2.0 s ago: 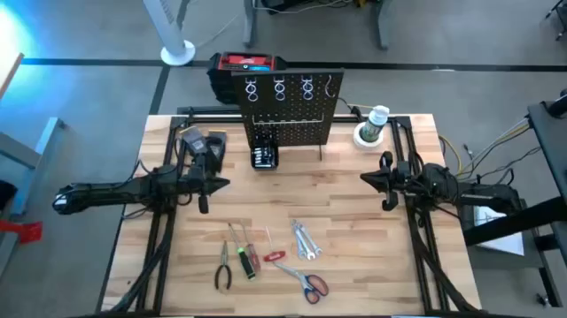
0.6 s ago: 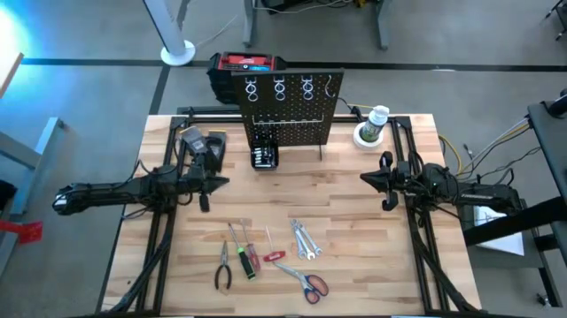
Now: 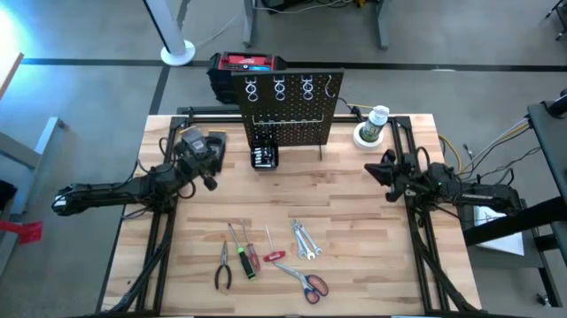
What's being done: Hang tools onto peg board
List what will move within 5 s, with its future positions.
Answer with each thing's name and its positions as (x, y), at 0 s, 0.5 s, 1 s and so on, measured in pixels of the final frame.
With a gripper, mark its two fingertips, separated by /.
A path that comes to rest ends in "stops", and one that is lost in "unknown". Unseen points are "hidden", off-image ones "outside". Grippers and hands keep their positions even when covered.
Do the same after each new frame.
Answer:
red-handled screwdriver: (252, 249) (252, 249) (252, 249) (252, 249) (252, 249) (252, 249) (252, 249) (252, 249) (251, 248) (251, 241) (264, 224)
robot's left gripper: (217, 152)/(217, 152) (220, 154)/(220, 154) (226, 163)/(226, 163) (229, 160)/(230, 163) (238, 190)/(237, 194) (247, 209)/(246, 215) (256, 236)/(254, 242) (256, 243)/(253, 248) (251, 241)/(248, 245) (252, 240)/(248, 245) (268, 224)/(267, 227)
robot's right gripper: (365, 165)/(365, 165) (354, 176)/(354, 176) (347, 168)/(348, 167) (332, 168)/(334, 163) (324, 170)/(326, 162) (333, 171)/(335, 164) (340, 176)/(342, 167) (339, 186)/(340, 177) stops

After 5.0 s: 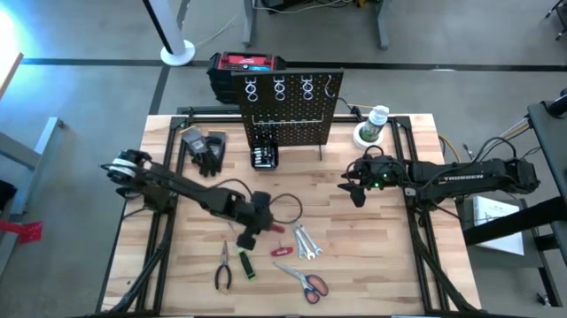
red-handled screwdriver: (264, 224) (282, 172) (283, 130) (283, 90) (279, 64) (277, 53) (278, 56) (267, 49) (271, 50) (275, 54) (281, 62)
robot's left gripper: (268, 224)/(267, 227) (289, 167)/(289, 171) (285, 126)/(287, 129) (285, 80)/(287, 85) (287, 56)/(289, 59) (278, 49)/(281, 52) (280, 54)/(283, 57) (268, 45)/(271, 48) (271, 45)/(274, 48) (279, 48)/(281, 52) (287, 60)/(289, 63)
robot's right gripper: (338, 185)/(341, 177) (341, 191)/(344, 184) (343, 193)/(346, 187) (343, 193)/(345, 188) (339, 184)/(341, 180) stops

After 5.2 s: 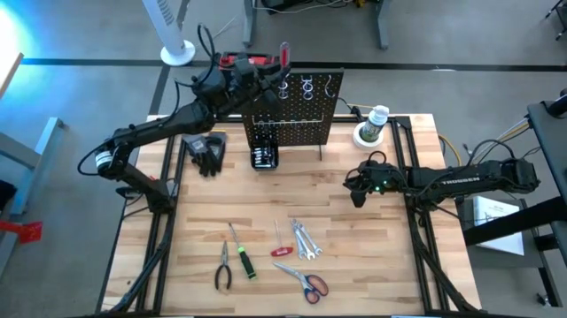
red-handled screwdriver: (283, 65) (280, 70) (278, 72) (280, 78) (281, 80) (281, 80) (281, 80) (281, 80) (281, 80) (279, 79) (276, 79)
robot's left gripper: (286, 64)/(288, 66) (285, 71)/(288, 74) (285, 71)/(289, 76) (282, 68)/(289, 77) (267, 63)/(276, 73) (268, 62)/(277, 74) (266, 58)/(275, 70) (266, 53)/(276, 64) (288, 60)/(296, 72) (299, 56)/(302, 60) (283, 53)/(287, 58)

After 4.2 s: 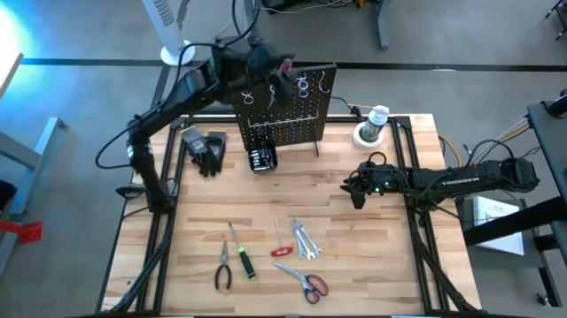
robot's left gripper: (294, 56)/(301, 67) (296, 56)/(299, 61) (282, 54)/(285, 58) (276, 48)/(282, 54) (251, 30)/(263, 43) (243, 74)/(251, 87) (239, 133)/(244, 145) (247, 165)/(250, 174) (248, 220)/(247, 228) (255, 247)/(251, 256) (242, 250)/(237, 259)
robot's right gripper: (340, 187)/(343, 182) (344, 189)/(346, 186) (345, 190)/(347, 187) (345, 190)/(347, 187) (344, 190)/(347, 187) (340, 188)/(343, 184) (336, 194)/(335, 188) (334, 177)/(335, 172) (335, 176)/(337, 171) (335, 180)/(336, 173) (336, 182)/(337, 175)

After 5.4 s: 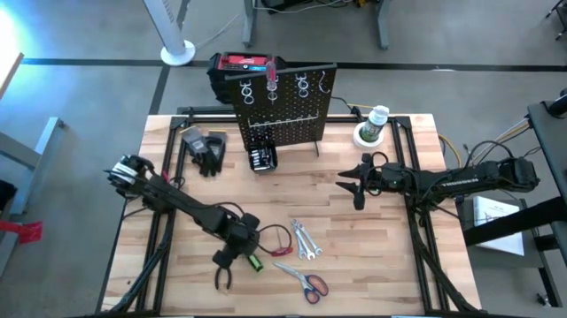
green and black screwdriver: (245, 250) (252, 246) (260, 239) (271, 228) (267, 200) (254, 163) (240, 125) (213, 80) (230, 56) (233, 51) (237, 58)
red T-handle hex key: (280, 246) (284, 241) (290, 231) stops
robot's left gripper: (248, 245)/(242, 253) (256, 245)/(253, 251) (266, 239)/(265, 243) (281, 228)/(280, 232) (282, 202)/(283, 207) (274, 174)/(275, 179) (241, 118)/(244, 122) (217, 75)/(221, 79) (225, 49)/(230, 52) (234, 49)/(238, 52) (240, 59)/(244, 61)

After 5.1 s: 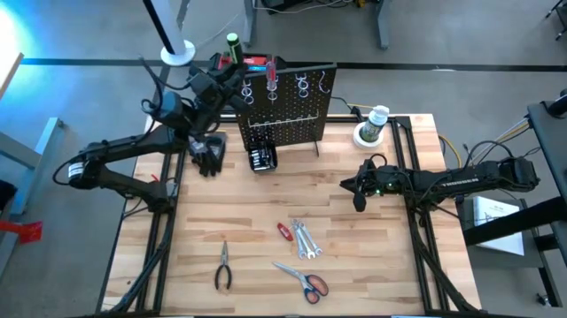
green and black screwdriver: (238, 59) (242, 67) (245, 76) (244, 83) stops
robot's left gripper: (240, 60)/(245, 63) (245, 68)/(249, 70) (248, 74)/(254, 78) (244, 74)/(252, 80) (245, 62)/(255, 70) (253, 47)/(264, 55) (244, 34)/(255, 41) (220, 35)/(230, 44) (230, 55)/(240, 64) (237, 55)/(247, 63) (220, 56)/(230, 66)

